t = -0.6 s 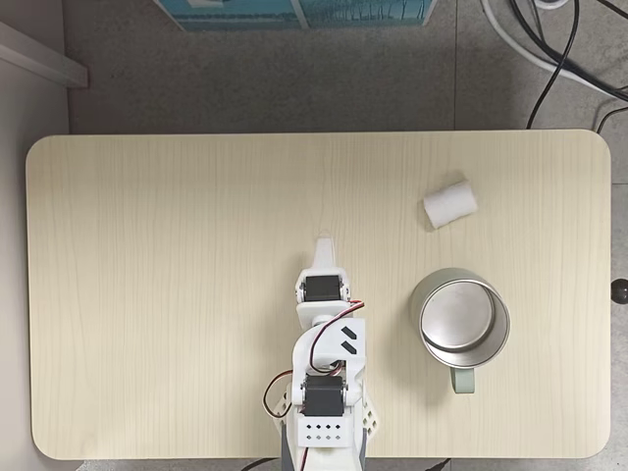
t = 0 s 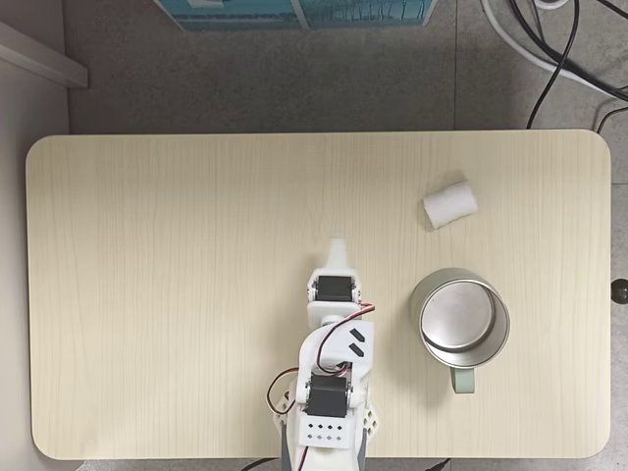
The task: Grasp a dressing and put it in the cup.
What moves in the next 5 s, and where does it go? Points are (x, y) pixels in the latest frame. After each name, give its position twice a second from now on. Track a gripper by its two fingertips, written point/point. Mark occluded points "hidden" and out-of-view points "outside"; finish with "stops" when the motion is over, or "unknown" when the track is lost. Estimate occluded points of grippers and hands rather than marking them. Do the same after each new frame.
white robot gripper: (338, 233)/(338, 239) (344, 239)/(343, 246) (350, 245)/(349, 252) (356, 251)/(354, 258) (403, 228)/(400, 246) (450, 204)/(445, 235) (453, 190)/(452, 226) (446, 195)/(450, 223) (447, 203)/(450, 224) (448, 224)/(450, 244) (450, 245)/(451, 265)

